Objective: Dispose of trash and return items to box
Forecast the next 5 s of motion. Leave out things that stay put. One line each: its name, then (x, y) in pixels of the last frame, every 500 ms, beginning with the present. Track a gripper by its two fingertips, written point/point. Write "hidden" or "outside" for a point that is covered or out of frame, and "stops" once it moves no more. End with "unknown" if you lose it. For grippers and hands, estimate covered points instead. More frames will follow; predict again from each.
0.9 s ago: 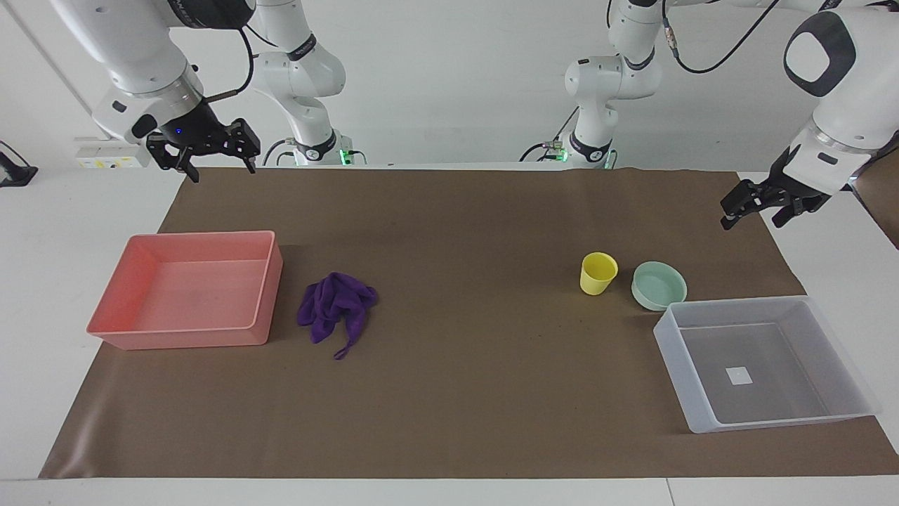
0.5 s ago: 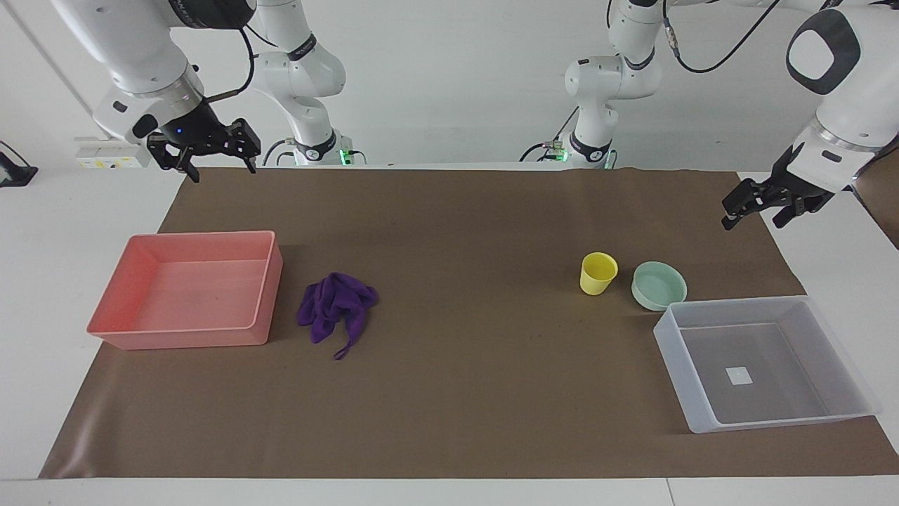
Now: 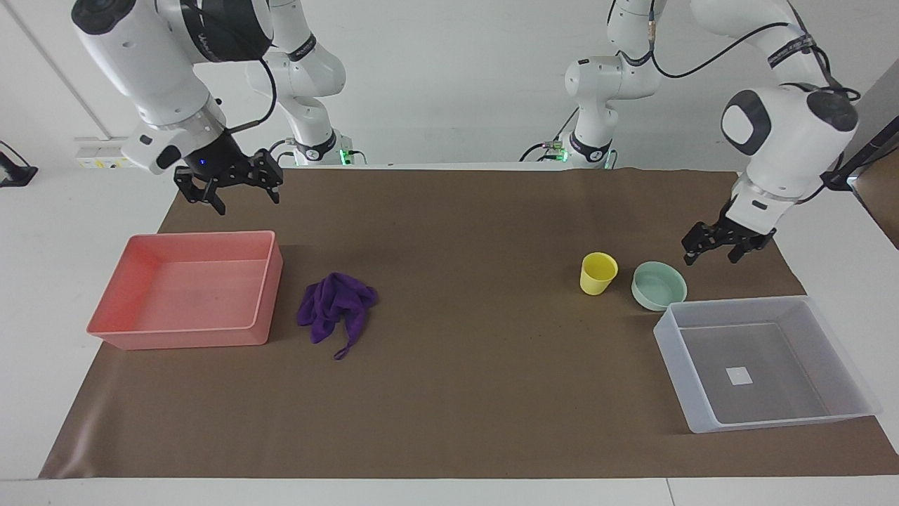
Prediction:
purple cloth: (337, 308) (337, 308) (336, 309) (330, 309) (289, 278) (223, 260) (213, 266) (223, 280) (229, 288) stops
pale green bowl: (659, 285) (659, 285) (659, 286) (660, 290) (680, 251) (730, 318) (746, 375) (737, 373) stops
robot's left gripper: (685, 263)/(724, 261) (657, 278)/(692, 275) (664, 299)/(694, 295) (679, 295)/(681, 294) (704, 247)/(706, 247) (760, 323)/(762, 323) (763, 371)/(765, 370) (761, 360)/(787, 351) (680, 260)/(715, 258) (597, 269)/(630, 266) (605, 273)/(627, 270)
robot's right gripper: (230, 215)/(279, 205) (305, 292)/(346, 280) (325, 301)/(351, 293) (324, 293)/(328, 292) (276, 260)/(281, 259) (207, 241)/(212, 241) (207, 255)/(211, 255) (202, 263)/(224, 261) (221, 263)/(267, 258) (215, 233)/(264, 229) (191, 167)/(243, 165)

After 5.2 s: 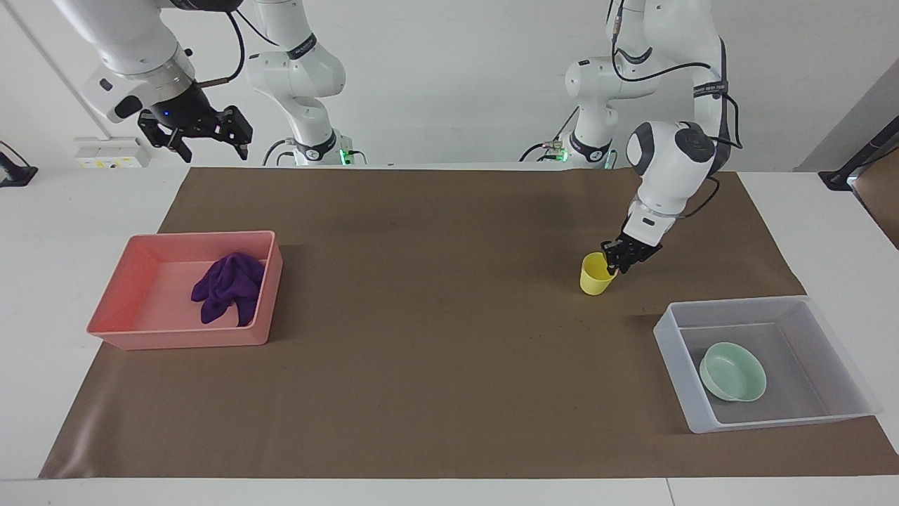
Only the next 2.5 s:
yellow cup: (598, 274) (618, 276) (750, 321) (749, 361) stops
robot's left gripper: (612, 274)/(622, 273) (631, 274)/(632, 274) (766, 313)/(767, 312) (762, 353)/(763, 353) (750, 344)/(772, 333) (713, 235)/(758, 230)

